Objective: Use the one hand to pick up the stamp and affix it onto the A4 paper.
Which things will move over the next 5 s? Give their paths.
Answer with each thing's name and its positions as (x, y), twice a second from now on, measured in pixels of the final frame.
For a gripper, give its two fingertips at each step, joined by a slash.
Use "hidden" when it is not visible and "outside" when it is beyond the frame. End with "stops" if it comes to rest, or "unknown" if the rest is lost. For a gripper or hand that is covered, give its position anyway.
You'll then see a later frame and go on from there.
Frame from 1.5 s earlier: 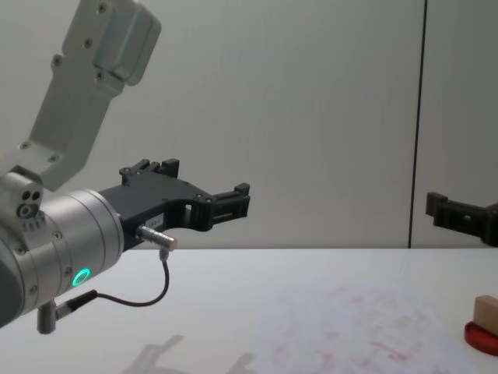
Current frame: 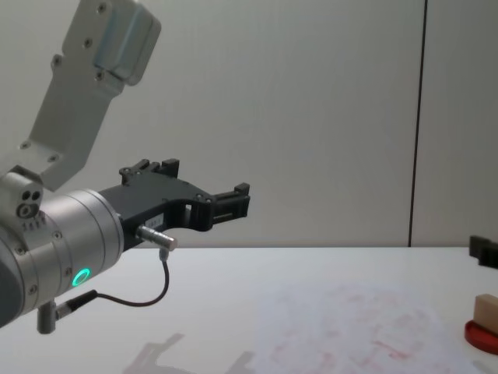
wooden block stamp: (492, 316) (492, 316) (492, 316) (492, 316) (492, 316) (470, 301) (449, 286) (431, 308) (413, 330) (395, 352) (400, 316)
right gripper: (475, 246)/(496, 244) (484, 278)/(496, 276) (482, 305)/(496, 302) (479, 320)/(496, 316) (483, 320)/(496, 316) (462, 303)/(481, 300) (441, 287)/(465, 284) (424, 310)/(447, 306) (406, 333)/(430, 328) (388, 356)/(413, 351) (394, 319)/(419, 315)

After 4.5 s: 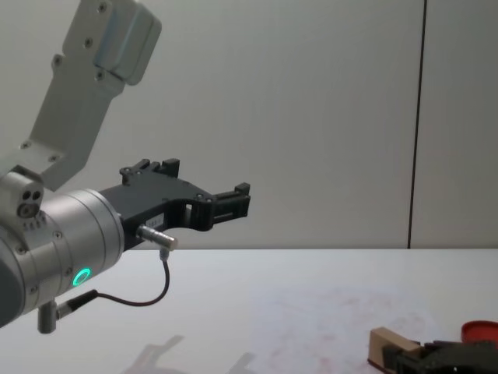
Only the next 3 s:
wooden block stamp: (395, 352) (400, 316) (461, 269) (491, 268) (496, 278) (494, 300) (493, 313)
right gripper: (388, 356)/(413, 351) (394, 319)/(419, 315) (456, 270)/(481, 267) outside outside (494, 303)/(496, 300) (487, 316)/(496, 313)

